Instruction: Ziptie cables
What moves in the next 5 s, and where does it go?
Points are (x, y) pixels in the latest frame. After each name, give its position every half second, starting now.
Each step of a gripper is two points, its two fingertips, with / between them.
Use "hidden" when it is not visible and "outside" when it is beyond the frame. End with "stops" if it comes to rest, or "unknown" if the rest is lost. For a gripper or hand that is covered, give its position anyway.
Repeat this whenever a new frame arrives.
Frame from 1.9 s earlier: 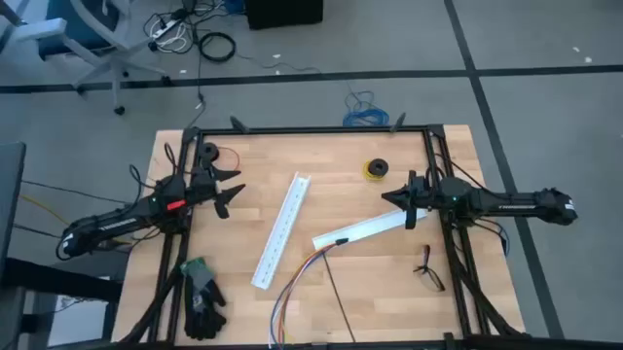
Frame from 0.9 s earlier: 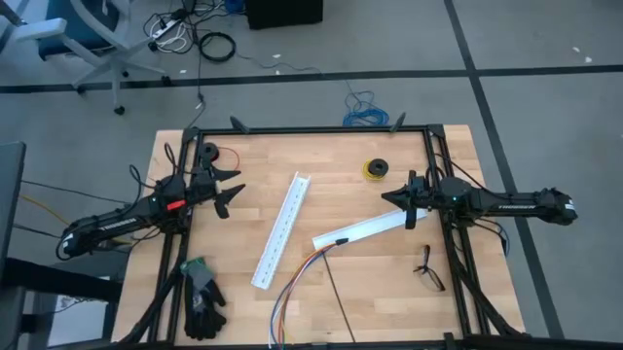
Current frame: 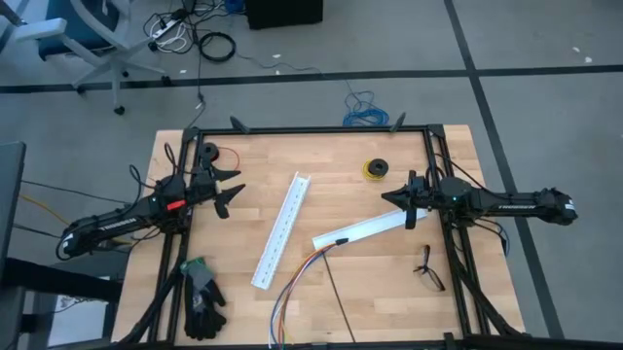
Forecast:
robot's left gripper: (241, 173)/(245, 185) (241, 173)/(245, 185) (241, 172)/(245, 185) (241, 172)/(245, 185) (236, 164)/(242, 176) (238, 165)/(243, 176) (254, 175)/(259, 184) (266, 175)/(272, 184) (274, 177)/(280, 186) (279, 186)/(285, 195) (274, 198)/(281, 206)

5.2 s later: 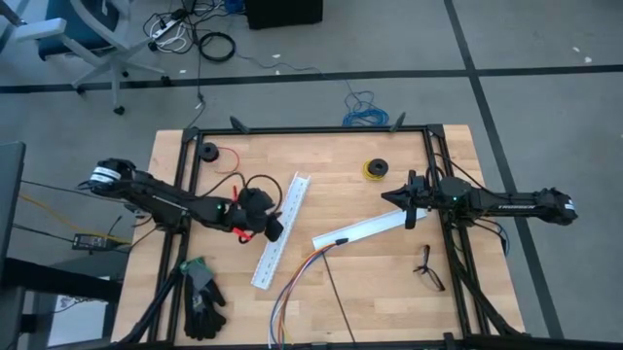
white slotted wire duct: (281, 230) (279, 229) (272, 204) (281, 182) (291, 178) stops
robot's left gripper: (275, 205)/(283, 212) (277, 212)/(282, 217) (280, 188)/(281, 189) (289, 164)/(289, 165) (301, 166)/(302, 168) (310, 160)/(312, 168) (286, 165)/(288, 174) (283, 196)/(286, 205) (288, 214)/(291, 223) (290, 234)/(293, 243) (291, 239)/(294, 248)
robot's right gripper: (382, 195)/(382, 195) (382, 195)/(382, 195) (382, 195)/(382, 195) (382, 193)/(382, 193) (383, 188)/(383, 188) (383, 189)/(383, 189) (379, 193)/(379, 193) (368, 209)/(368, 209) (354, 241)/(354, 241) (338, 262)/(338, 260) (324, 265)/(326, 262)

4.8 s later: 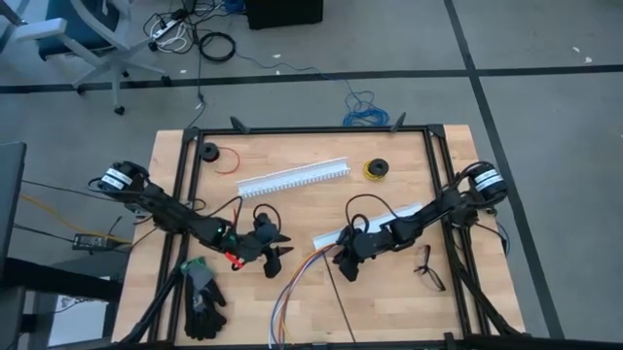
black zip tie: (338, 297) (335, 297) (354, 276) (346, 256) (334, 249) (330, 248) (330, 248) (331, 248) (329, 248) (326, 247) (323, 247)
robot's left gripper: (291, 239)/(293, 248) (291, 239)/(294, 248) (291, 239)/(294, 247) (301, 238)/(303, 247) (314, 238)/(315, 247) (317, 236)/(318, 244) (320, 234)/(321, 243) (321, 234)/(322, 238) (322, 240)/(322, 240) (318, 247)/(318, 247) (318, 227)/(318, 227)
robot's right gripper: (331, 263)/(333, 260) (319, 265)/(320, 264) (315, 262)/(315, 262) (319, 238)/(319, 238) (311, 236)/(311, 236) (310, 238)/(310, 238) (311, 233)/(311, 233) (311, 233)/(311, 233) (312, 237)/(312, 237) (317, 238)/(318, 234) (328, 220)/(329, 216)

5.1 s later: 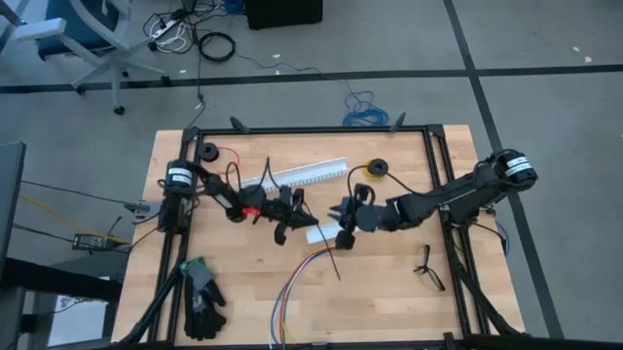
black zip tie: (325, 240) (326, 221) (327, 205) (314, 195) (313, 193) (315, 191) (315, 191) (316, 193) (316, 198) (320, 201) (316, 205)
robot's left gripper: (318, 221)/(318, 221) (317, 201)/(317, 201) (315, 198)/(315, 198) (314, 192)/(314, 192) (314, 193)/(314, 193) (314, 195)/(314, 195) (314, 198)/(314, 198) (315, 202)/(315, 202) (314, 207)/(314, 207) (315, 211)/(315, 211) (309, 220)/(309, 220)
robot's right gripper: (328, 214)/(330, 209) (340, 205)/(342, 201) (343, 205)/(345, 202) (341, 201)/(343, 199) (331, 195)/(333, 194) (327, 187)/(328, 188) (326, 180)/(327, 181) (321, 177)/(321, 178) (321, 180)/(323, 181) (322, 181)/(323, 181) (315, 185)/(315, 185)

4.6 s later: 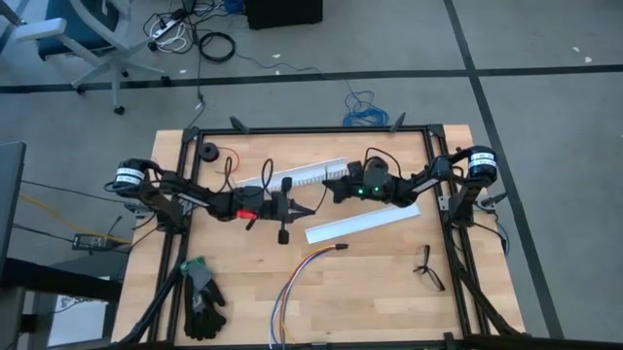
black zip tie: (321, 201) (315, 206) (310, 210) (311, 212) (315, 209) (315, 208) (314, 210) (314, 209) (314, 210) (314, 209) (318, 202)
robot's left gripper: (315, 212)/(315, 212) (308, 221)/(308, 221) (303, 224)/(303, 224) (308, 224)/(308, 224) (309, 214)/(309, 214) (308, 214)/(308, 214) (307, 216)/(307, 216) (307, 216)/(307, 216) (307, 216)/(307, 216) (308, 215)/(308, 215) (313, 203)/(313, 203)
robot's right gripper: (322, 182)/(322, 182) (314, 184)/(314, 184) (315, 183)/(315, 183) (316, 187)/(316, 187) (316, 187)/(316, 187) (316, 186)/(316, 186) (311, 189)/(311, 189) (315, 188)/(315, 188) (312, 191)/(312, 191) stops

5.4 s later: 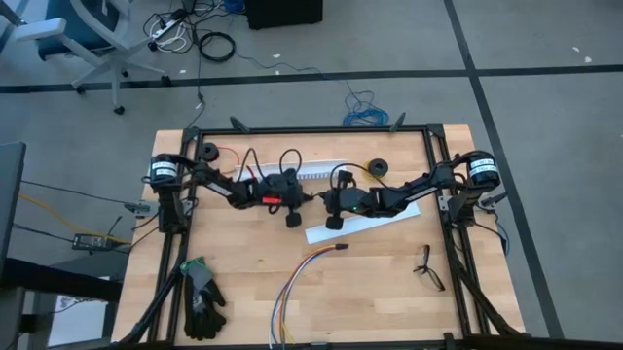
black zip tie: (318, 195) (321, 199) (323, 204) (325, 201) (324, 195) (324, 193) (326, 189) (327, 185) (327, 181) stops
robot's left gripper: (314, 198)/(314, 198) (313, 195)/(314, 201) (316, 193)/(317, 200) (316, 197)/(316, 198) (321, 194)/(321, 194) (323, 190)/(323, 190) (323, 181)/(323, 185) (314, 169)/(315, 176) (296, 178)/(299, 183) (291, 182)/(294, 185) (291, 172)/(295, 175)
robot's right gripper: (319, 194)/(319, 193) (321, 194)/(323, 188) (324, 197)/(326, 191) (319, 205)/(319, 200) (318, 199)/(318, 195) (316, 194)/(316, 194) (319, 193)/(319, 193) (329, 188)/(329, 188) (330, 185)/(330, 185) stops

